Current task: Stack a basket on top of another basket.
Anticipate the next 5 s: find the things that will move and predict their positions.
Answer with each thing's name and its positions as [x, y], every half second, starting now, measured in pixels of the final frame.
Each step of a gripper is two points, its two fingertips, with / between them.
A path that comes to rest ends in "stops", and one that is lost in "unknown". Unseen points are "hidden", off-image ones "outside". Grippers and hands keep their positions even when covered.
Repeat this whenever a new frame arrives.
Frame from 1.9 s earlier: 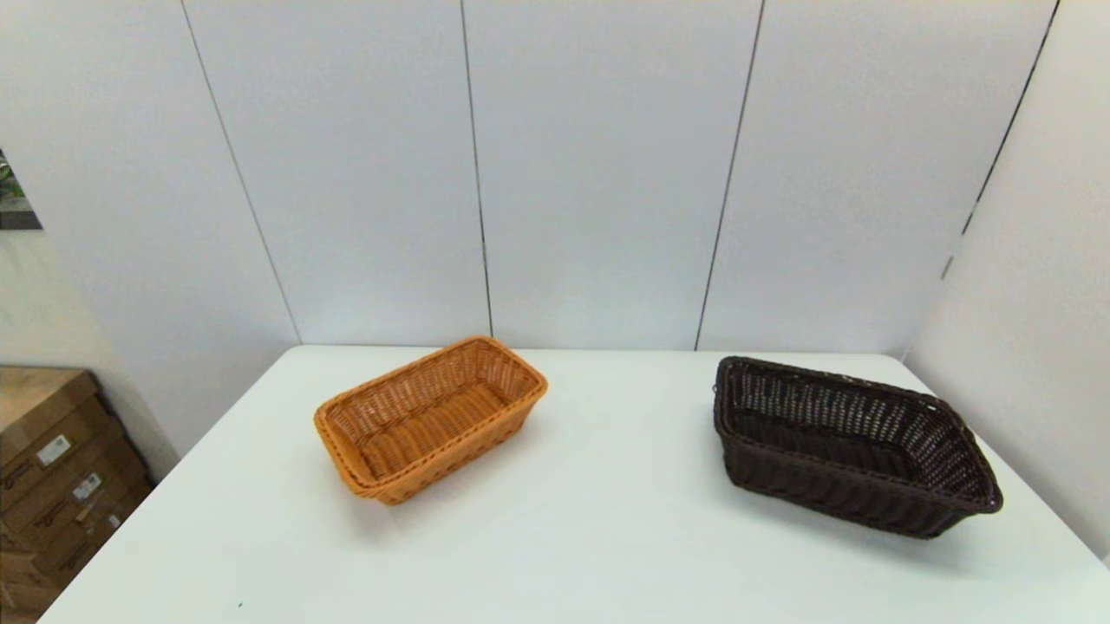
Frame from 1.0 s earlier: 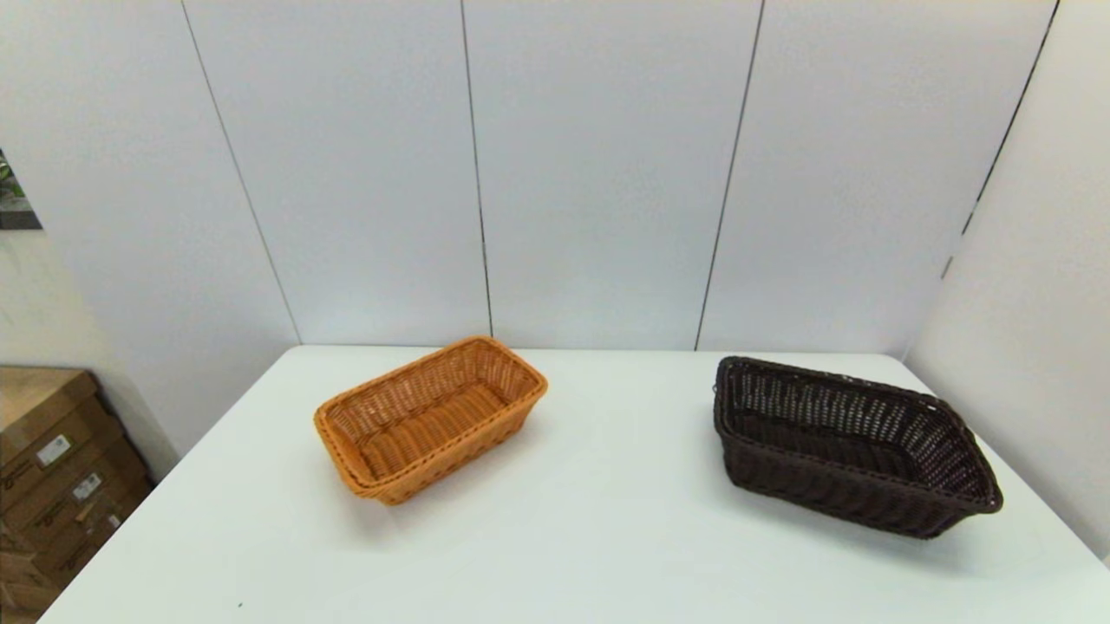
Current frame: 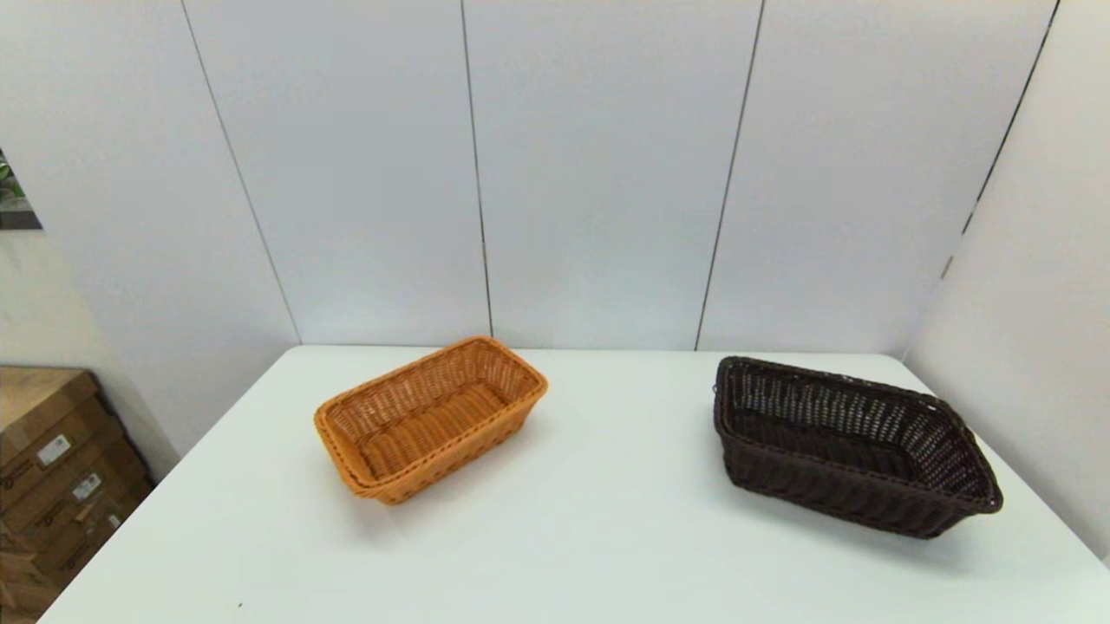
orange wicker basket: [432, 421] [432, 421] [432, 421] [432, 421] [432, 421] [432, 421] [432, 421] [432, 421] [432, 422] [439, 419] [456, 411]
robot's left gripper: outside outside/[78, 616] [65, 447]/[184, 431] [176, 437]/[275, 393] [248, 456]/[329, 409] [290, 464]/[363, 423] [308, 485]/[377, 446] [311, 487]/[379, 448] [331, 474]/[362, 456] [339, 468]/[349, 463] [345, 438]/[354, 433]

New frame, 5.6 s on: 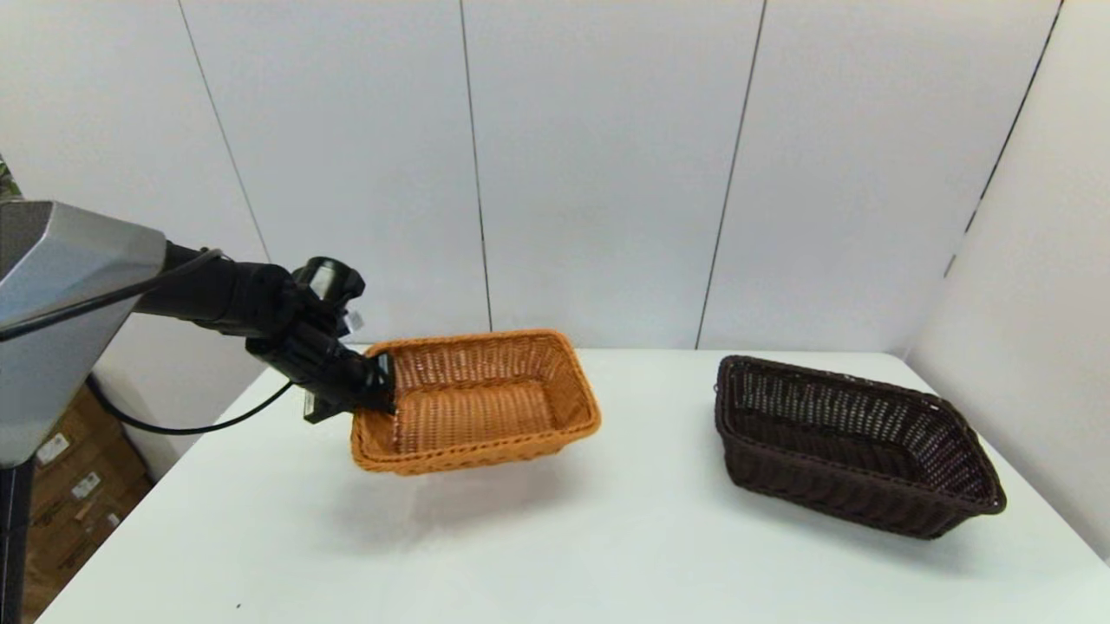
orange wicker basket: [475, 402] [487, 435] [520, 434] [554, 433] [567, 448] [569, 453] stops
robot's left gripper: [380, 411]/[389, 407] [397, 429]/[405, 427] [430, 425]/[439, 423] [459, 430]/[468, 427] [465, 445]/[474, 442] [471, 450]/[480, 448] [471, 451]/[480, 449] [466, 456]/[476, 454] [468, 460]/[477, 459] [468, 460]/[477, 459] [457, 462]/[486, 457]

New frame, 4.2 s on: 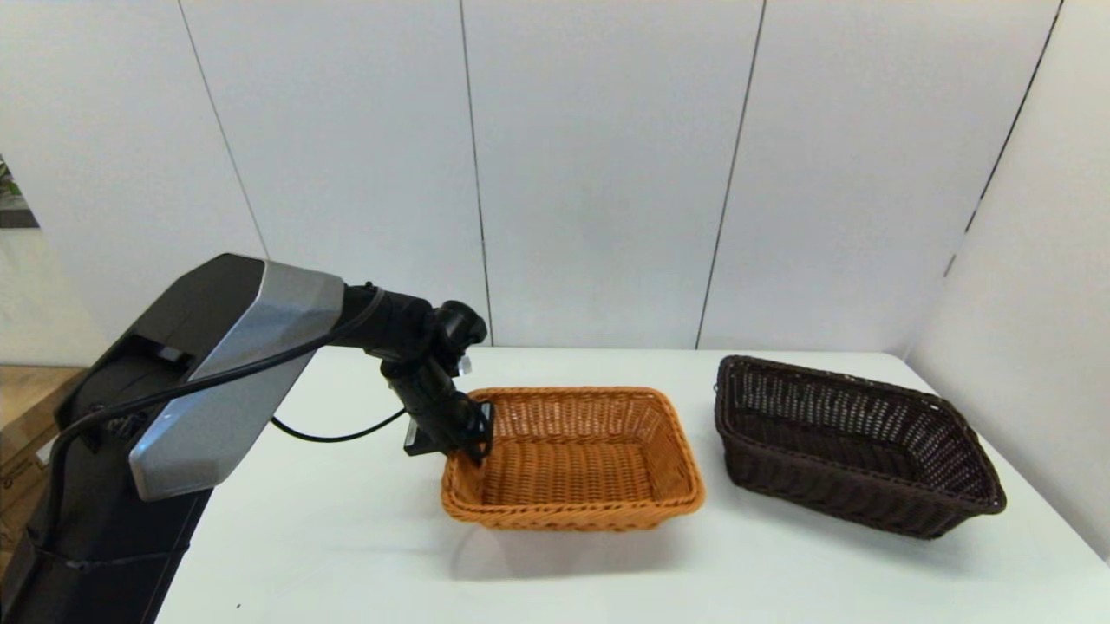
robot's left gripper: [468, 460]/[477, 459] [468, 460]/[477, 459] [452, 463]/[492, 456] [442, 450]/[500, 440] [423, 411]/[493, 399] [347, 421]/[440, 424] [190, 528]/[293, 559] outside outside outside outside

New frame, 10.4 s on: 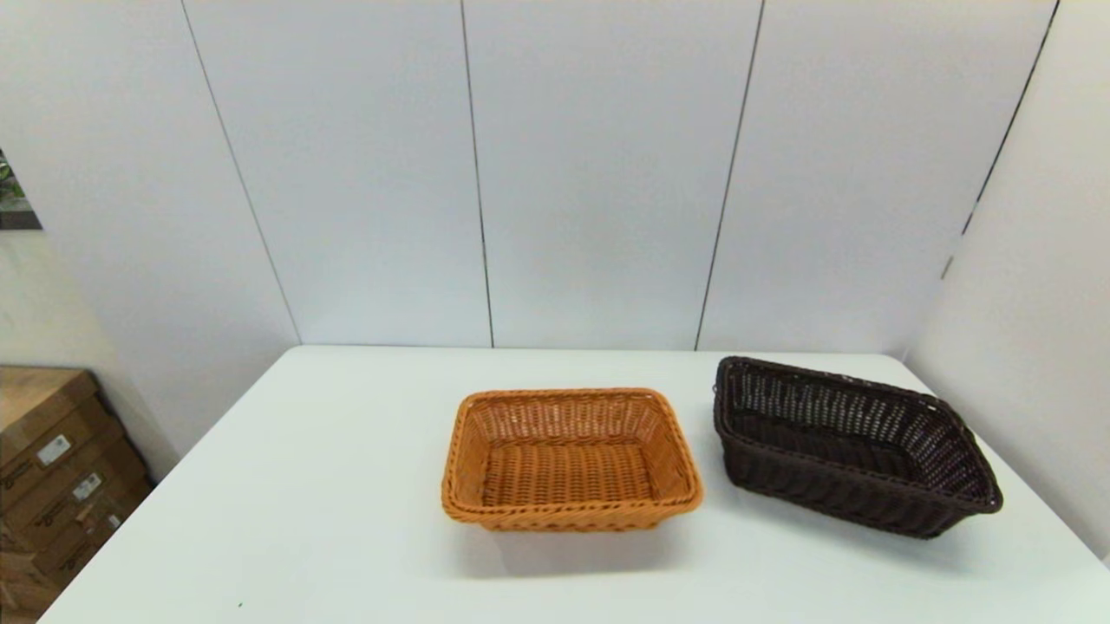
robot's right gripper: outside outside [1029, 552]/outside [952, 487]/[1050, 482] [882, 427]/[973, 437] [869, 428]/[964, 451] [894, 405]/[989, 430] [902, 407]/[991, 432] [920, 425]/[1009, 448] [912, 444]/[998, 466] [908, 453]/[993, 474]

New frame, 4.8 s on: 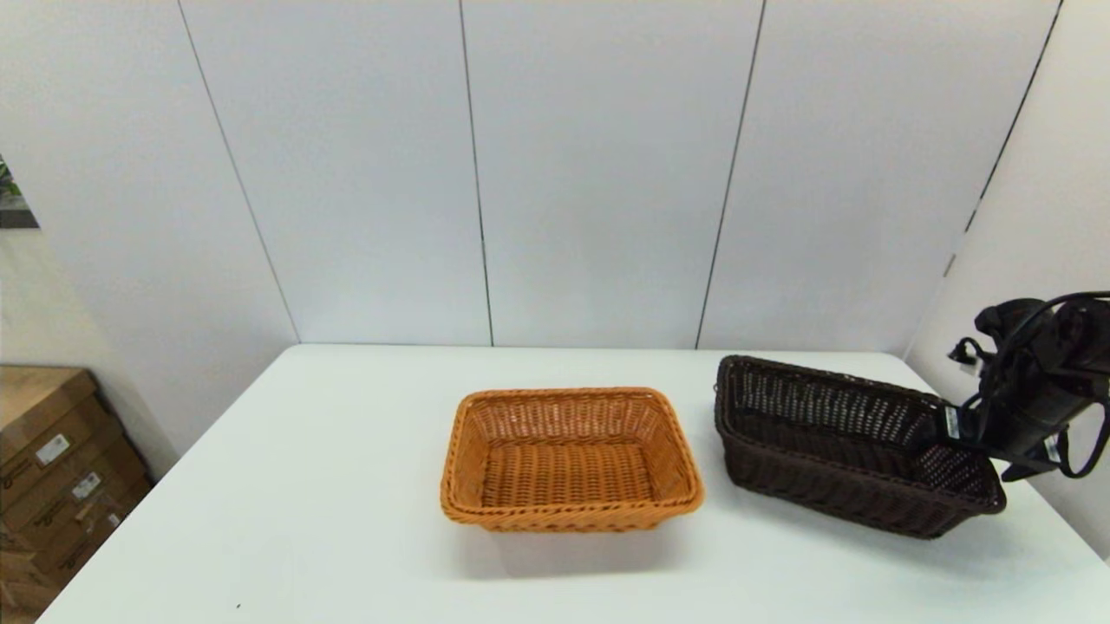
dark brown wicker basket: [850, 447] [850, 447] [850, 447] [853, 444] [860, 438] [873, 433] [883, 433] [884, 433] [898, 423] [907, 411] [909, 402]
robot's right gripper: [910, 452]/[995, 473] [906, 453]/[989, 473] [920, 460]/[971, 472] [941, 465]/[956, 468] [947, 449]/[961, 453] [963, 432]/[975, 436] [971, 427]/[982, 432] [972, 427]/[983, 431] [973, 422]/[983, 428] [998, 397]/[1009, 402] [973, 392]/[984, 398]

